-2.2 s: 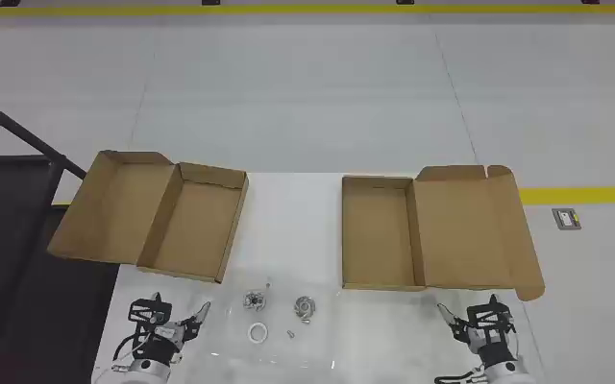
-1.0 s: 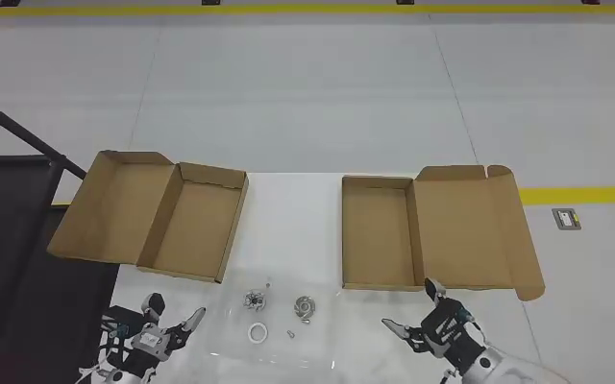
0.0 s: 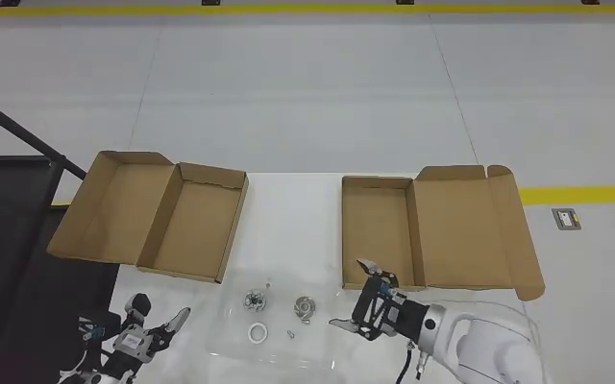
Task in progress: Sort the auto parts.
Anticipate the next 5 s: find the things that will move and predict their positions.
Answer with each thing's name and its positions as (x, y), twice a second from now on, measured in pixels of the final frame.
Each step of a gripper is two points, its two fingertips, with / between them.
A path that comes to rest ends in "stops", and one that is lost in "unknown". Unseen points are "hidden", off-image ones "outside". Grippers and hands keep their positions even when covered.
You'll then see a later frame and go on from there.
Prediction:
round metal flange: (305, 306) (305, 306) (305, 306) (305, 306) (305, 306) (305, 306) (305, 306) (305, 306) (304, 305) (300, 300) (291, 291)
robot's left gripper: (136, 296)/(188, 310) (148, 301)/(198, 322) stops
robot's right gripper: (331, 323)/(364, 255) (303, 333)/(316, 267) (298, 334)/(308, 268) (295, 332)/(303, 268) (296, 329)/(305, 266) (293, 323)/(297, 276) (298, 329)/(298, 289) (303, 319)/(304, 291) (305, 314)/(306, 295) (291, 301)/(291, 295) (288, 296)/(288, 289)

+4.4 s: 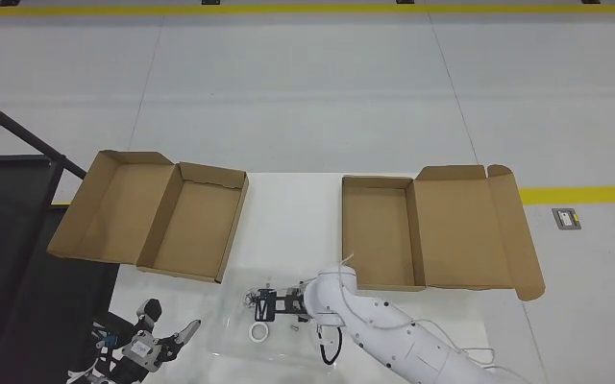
round metal flange: (302, 301) (293, 293) (299, 270) (355, 221) (379, 218) stops
small metal bolt: (294, 327) (291, 331) (288, 334) (282, 335) (276, 332) (274, 329) (274, 329) (274, 329) (275, 331) hidden hidden
robot's right gripper: (295, 303)/(295, 297) (287, 296)/(288, 289) (286, 274)/(288, 267) (370, 216)/(375, 212) (381, 218)/(386, 215) (372, 224)/(394, 210) (339, 235)/(376, 197) (303, 318)/(320, 254) (299, 329)/(312, 265) (297, 331)/(298, 295) (305, 331)/(305, 304)

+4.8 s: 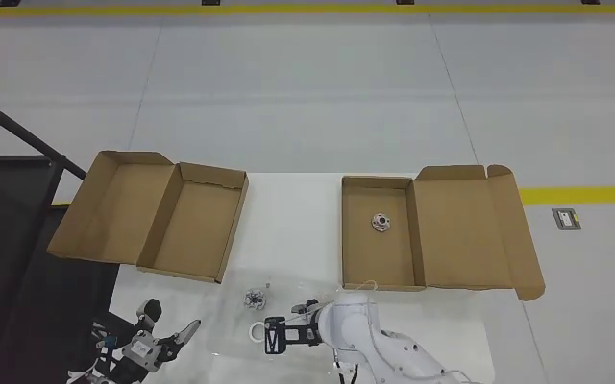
small metal bolt: (307, 319) hidden hidden hidden (299, 302) (357, 273) (369, 255) (362, 257) stops
robot's right gripper: (302, 333)/(302, 304) (305, 329)/(305, 308) (308, 325)/(308, 310) (308, 316)/(308, 315) (290, 310)/(290, 309) (364, 271)/(364, 270) (371, 254)/(371, 253) (367, 254)/(368, 252) (359, 258)/(374, 237) (311, 303)/(321, 251) (298, 329)/(302, 264)

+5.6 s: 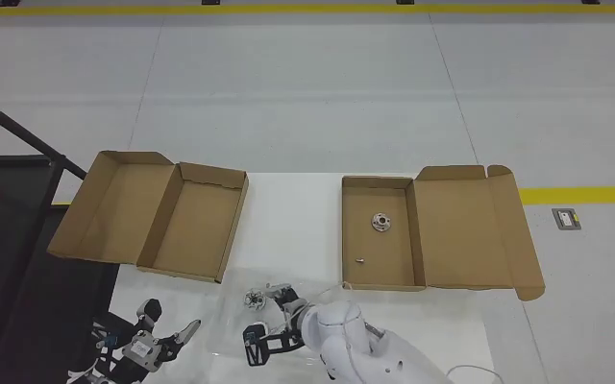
small metal bolt: (274, 330) (274, 330) (272, 330) hidden (258, 325) (341, 282) (382, 257) (390, 252) stops
robot's left gripper: (148, 301)/(198, 322) (148, 301)/(198, 322) (148, 300)/(198, 322) (148, 301)/(198, 322) (148, 301)/(198, 322) (148, 301)/(198, 322) (148, 301)/(198, 322) (148, 301)/(198, 322) (147, 296)/(199, 319) (210, 294)/(260, 345) (228, 298)/(278, 348)
robot's right gripper: (284, 333)/(275, 280) (274, 335)/(267, 309) (273, 340)/(266, 319) (272, 332)/(269, 322) (262, 324)/(262, 323) (347, 280)/(348, 279) (401, 251)/(402, 251) (391, 246)/(392, 245) (385, 253)/(402, 237) (371, 282)/(416, 239) (371, 299)/(417, 256)

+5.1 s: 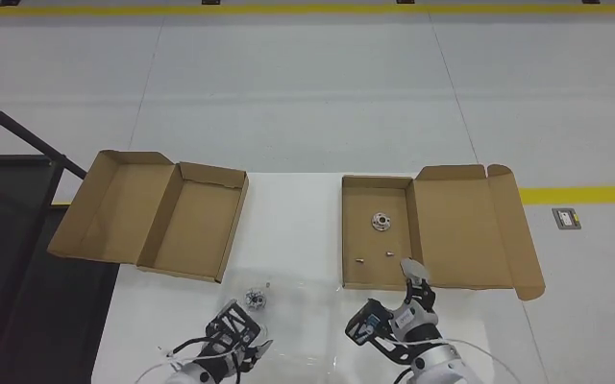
cylindrical metal hub: (255, 300) (255, 300) (255, 300) (256, 300) (243, 285) (221, 260) (198, 234) (193, 222) (200, 219) stops
robot's left gripper: (225, 298)/(273, 344) (241, 286)/(285, 323) (237, 287)/(280, 316) (251, 292)/(270, 304) (225, 278)/(248, 290) (186, 268)/(212, 277) (177, 237)/(201, 239) (179, 214)/(201, 216) (189, 216)/(211, 218) (179, 200)/(233, 210) (231, 268)/(270, 319)

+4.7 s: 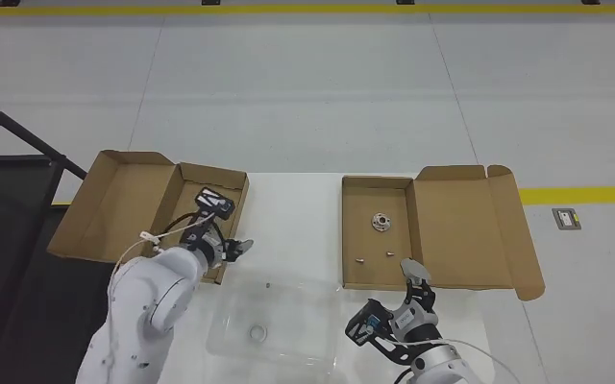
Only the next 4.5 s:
white ring: (257, 333) (257, 333) (257, 333) (257, 333) (256, 333) (256, 333) (240, 307) (220, 274) (187, 243) (175, 242)
robot's left gripper: (203, 217)/(255, 244) (230, 277)/(267, 330) (238, 297)/(267, 351) (243, 302)/(263, 337) (248, 313)/(261, 337) (253, 320)/(258, 329) (260, 304)/(260, 305) (217, 266)/(218, 267) (183, 239)/(183, 239) (170, 240)/(170, 240)

